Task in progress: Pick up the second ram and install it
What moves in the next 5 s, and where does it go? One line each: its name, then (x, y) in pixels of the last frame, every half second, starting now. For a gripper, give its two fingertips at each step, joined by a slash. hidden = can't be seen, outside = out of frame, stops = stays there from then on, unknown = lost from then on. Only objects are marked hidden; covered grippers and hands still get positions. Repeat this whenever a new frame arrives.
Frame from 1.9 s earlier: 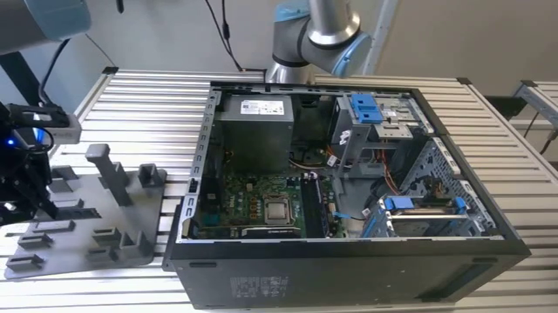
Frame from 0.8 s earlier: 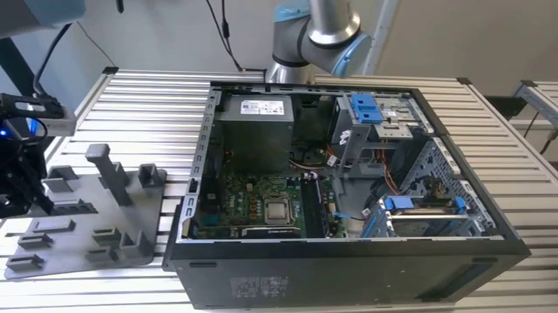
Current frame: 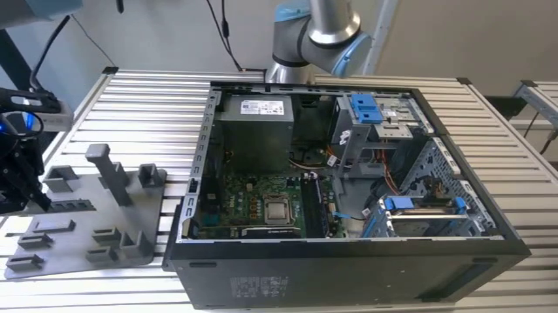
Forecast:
RAM stick: (41, 208) (39, 205) (36, 202) (34, 200) (32, 197) (27, 191) (22, 184) (17, 177) (10, 171) (5, 166) (3, 161)
gripper: (41, 208)/(40, 211) (39, 206)/(37, 208) (36, 204)/(35, 206) (33, 201)/(32, 203) (30, 197)/(29, 200) (25, 192)/(23, 194) (18, 185)/(16, 187) (11, 178)/(9, 180) (4, 171)/(3, 174) outside outside

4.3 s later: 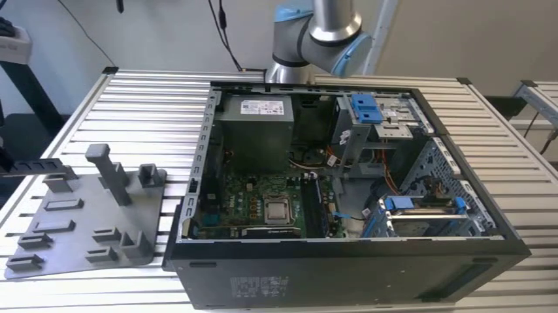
RAM stick: (6, 168) (4, 163) (1, 158) (0, 156) (0, 156) (2, 156) (6, 156) (14, 156) (18, 156) (21, 156) (30, 156)
gripper: (1, 168)/outside outside outside outside outside outside (1, 157)/outside (10, 157)/(8, 159) (16, 157)/(14, 159) (16, 157)/(15, 159) (25, 157)/(23, 159)

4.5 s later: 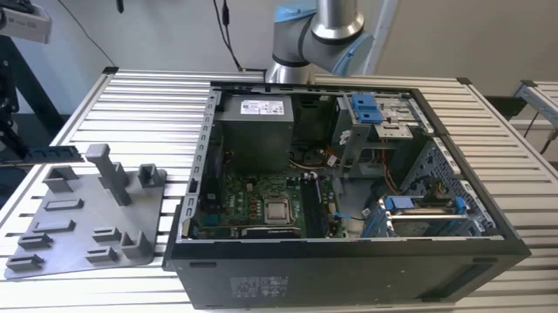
RAM stick: (21, 156) (30, 156) (39, 156) (48, 156) (57, 156) (66, 156) (75, 156) (85, 156) (96, 156) (108, 156) (119, 156)
gripper: (16, 157)/(15, 159) (25, 157)/(23, 159) (37, 156)/(35, 159) (47, 156)/(46, 159) (56, 156)/(55, 159) (66, 156)/(65, 159) (75, 156)/(73, 159) (84, 156)/(83, 159) (96, 156)/(94, 159) (108, 156)/(107, 158) (122, 156)/(122, 158)

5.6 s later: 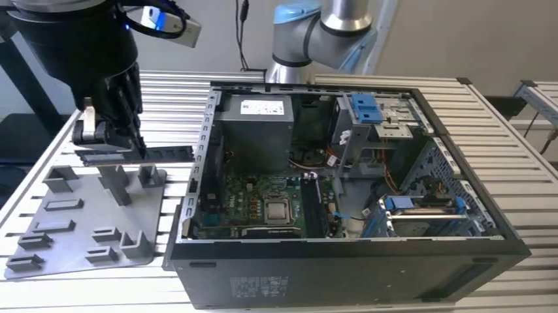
RAM stick: (135, 156) (143, 156) (152, 156) (159, 156) (165, 156) (174, 156) (183, 156) (194, 156) (204, 156) (214, 156) (224, 156)
gripper: (137, 156)/(137, 158) (147, 155)/(147, 158) (155, 155)/(155, 158) (161, 155)/(160, 158) (167, 155)/(166, 158) (175, 155)/(175, 158) (184, 155)/(184, 158) (194, 155)/(193, 158) (204, 155)/(203, 158) (213, 155)/(213, 157) (224, 155)/(223, 157)

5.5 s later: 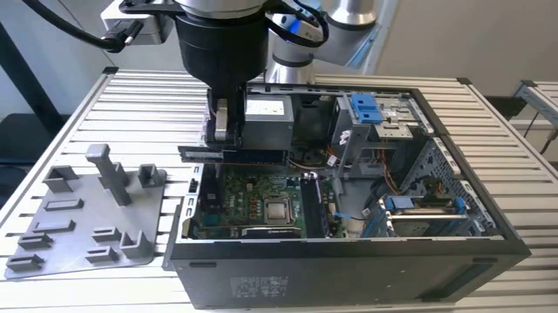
RAM stick: (234, 156) (243, 156) (254, 156) (265, 156) (275, 156) (284, 156) (295, 156) (305, 156) (313, 156) (321, 156) (330, 156)
gripper: (235, 155)/(234, 157) (245, 155)/(245, 157) (256, 154)/(256, 157) (266, 154)/(266, 157) (276, 154)/(276, 157) (286, 154)/(286, 157) (296, 154)/(296, 157) (305, 154)/(305, 157) (314, 154)/(314, 156) (322, 154)/(323, 156) (331, 154)/(332, 156)

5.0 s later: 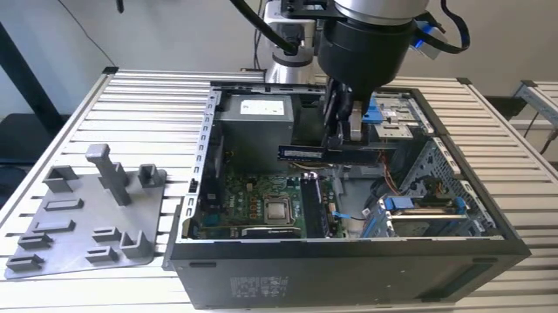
RAM stick: (330, 156) (340, 156) (342, 156) (343, 156) (343, 155) (340, 150) (338, 145) (337, 140) (336, 136) (335, 132) (333, 128)
gripper: (331, 154)/(332, 156) (339, 154)/(339, 156) (341, 154)/(341, 156) (341, 154)/(341, 156) (341, 152)/(341, 155) (339, 148)/(340, 150) (338, 143)/(338, 145) (336, 138)/(337, 141) (335, 134)/(335, 136) (334, 129)/(334, 132) (332, 125)/(333, 127)

